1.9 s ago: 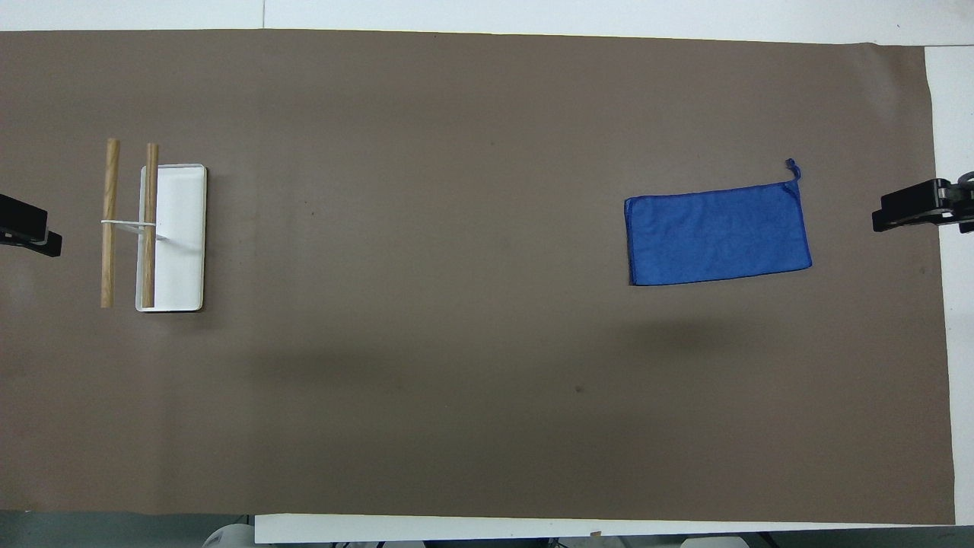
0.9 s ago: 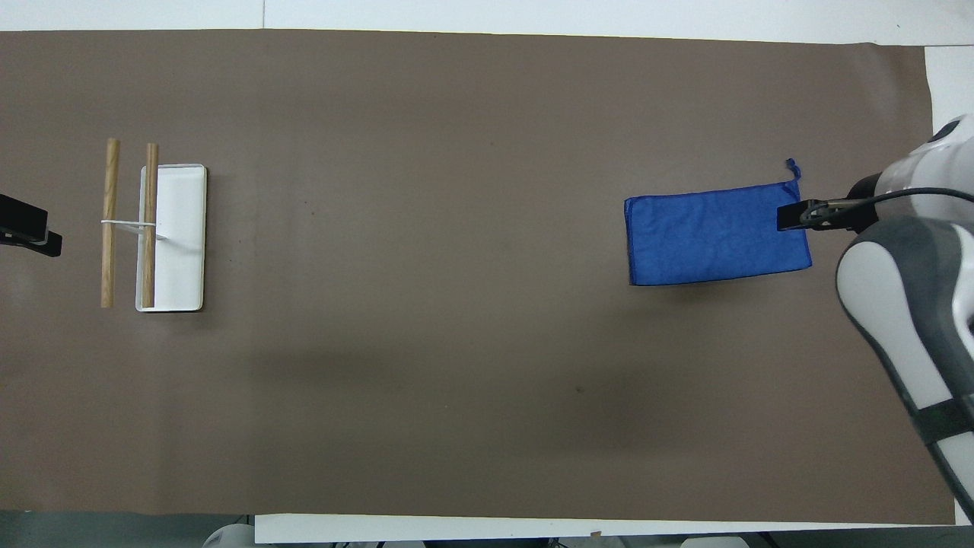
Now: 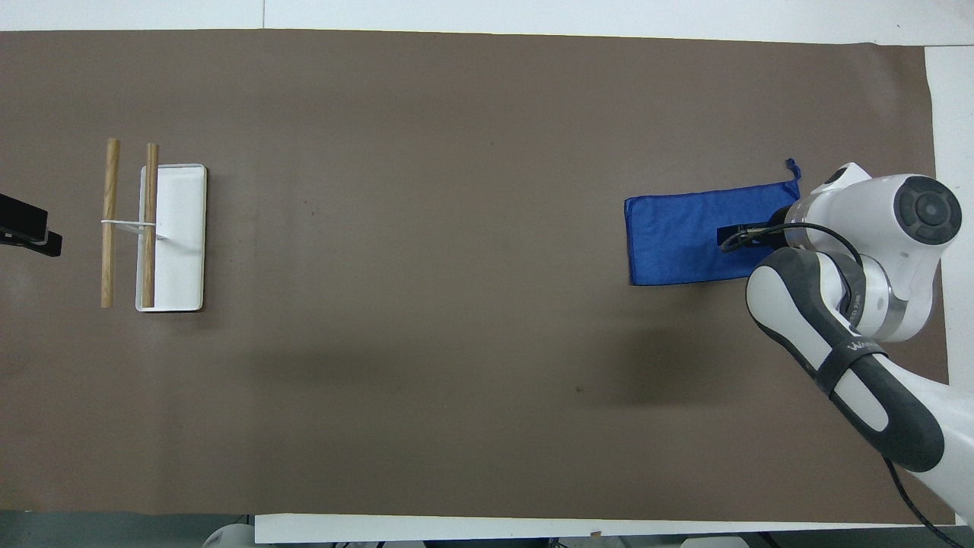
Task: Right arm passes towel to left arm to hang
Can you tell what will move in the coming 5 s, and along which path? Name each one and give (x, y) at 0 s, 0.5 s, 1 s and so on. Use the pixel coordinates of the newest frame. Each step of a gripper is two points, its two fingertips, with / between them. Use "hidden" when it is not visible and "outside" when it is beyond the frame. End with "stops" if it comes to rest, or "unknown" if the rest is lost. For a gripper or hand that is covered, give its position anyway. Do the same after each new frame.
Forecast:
blue towel: (717, 233) (717, 233) (721, 235) (699, 236) (601, 236) (448, 237) (300, 235) (256, 255) stops
robot's left gripper: (49, 246)/outside (49, 246)/outside (49, 246)/outside (49, 246)/outside (53, 248)/outside (130, 205)/(74, 261) (180, 150)/(175, 230) (221, 160)/(216, 239) (213, 188)/(203, 265) (226, 209)/(212, 280) (233, 229)/(231, 249)
robot's right gripper: (772, 236)/(720, 238) (754, 233)/(715, 235) (740, 232)/(735, 232) (726, 233)/(721, 232) (614, 227)/(609, 224) (465, 217)/(462, 210) (326, 217)/(324, 209) (279, 239)/(277, 231) stops

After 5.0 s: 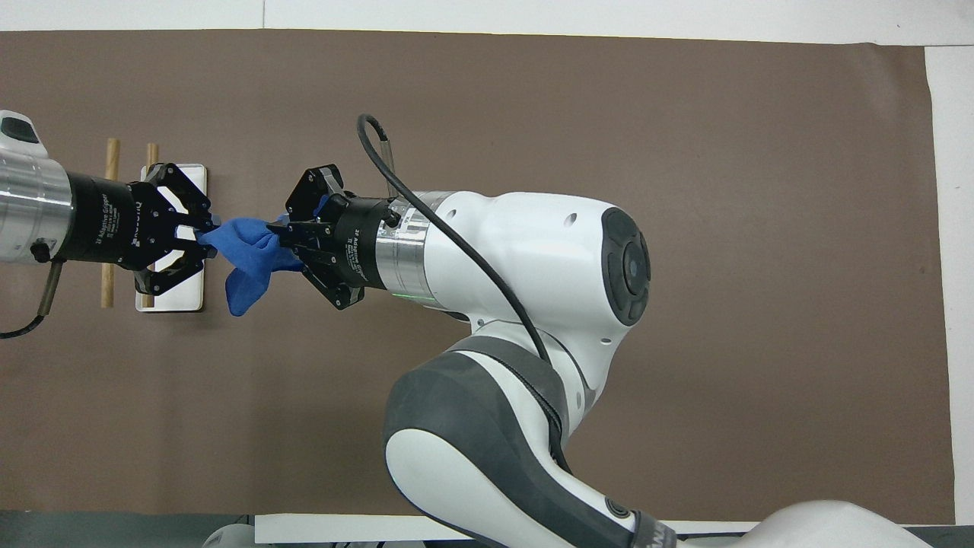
blue towel: (253, 254) (253, 254) (256, 239) (241, 193) (203, 216) (220, 232) (205, 207) (172, 203) (143, 206) (121, 207) (105, 208)
robot's left gripper: (233, 230)/(231, 247) (232, 237)/(232, 239) (224, 216)/(224, 218) (214, 177)/(214, 179) (180, 185)/(180, 186) (173, 192)/(172, 194) (160, 177)/(160, 178) (123, 181)/(124, 183) (69, 174)/(70, 175) (45, 171)/(45, 173) (15, 170)/(15, 171)
robot's right gripper: (280, 236)/(277, 228) (280, 236)/(278, 228) (288, 254)/(276, 208) (393, 260)/(341, 203) (591, 225)/(524, 211) (829, 190)/(750, 188) (953, 214)/(873, 205) (927, 212)/(847, 207) stops

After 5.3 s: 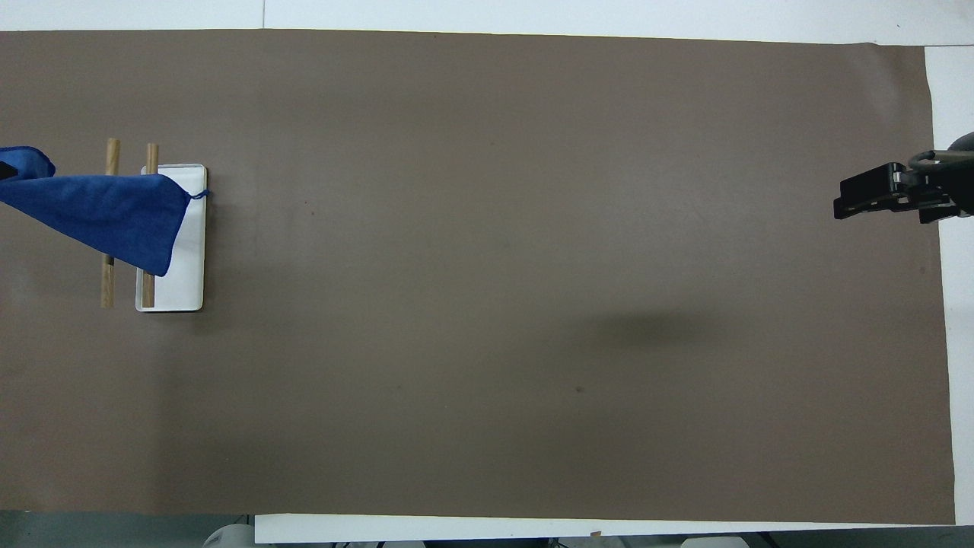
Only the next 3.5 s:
blue towel: (100, 210) (102, 209) (107, 218) (112, 227) (130, 228) (142, 228) stops
robot's left gripper: (2, 167)/(2, 168) (12, 157)/(12, 158) outside (6, 224)/(5, 225) outside outside outside (42, 243)/outside
robot's right gripper: (920, 214)/(840, 210) (920, 214)/(840, 210) (920, 214)/(840, 210) (920, 214)/(840, 210) (920, 214)/(840, 210) (923, 214)/(843, 209) (945, 213)/(863, 207) (945, 218)/(863, 211)

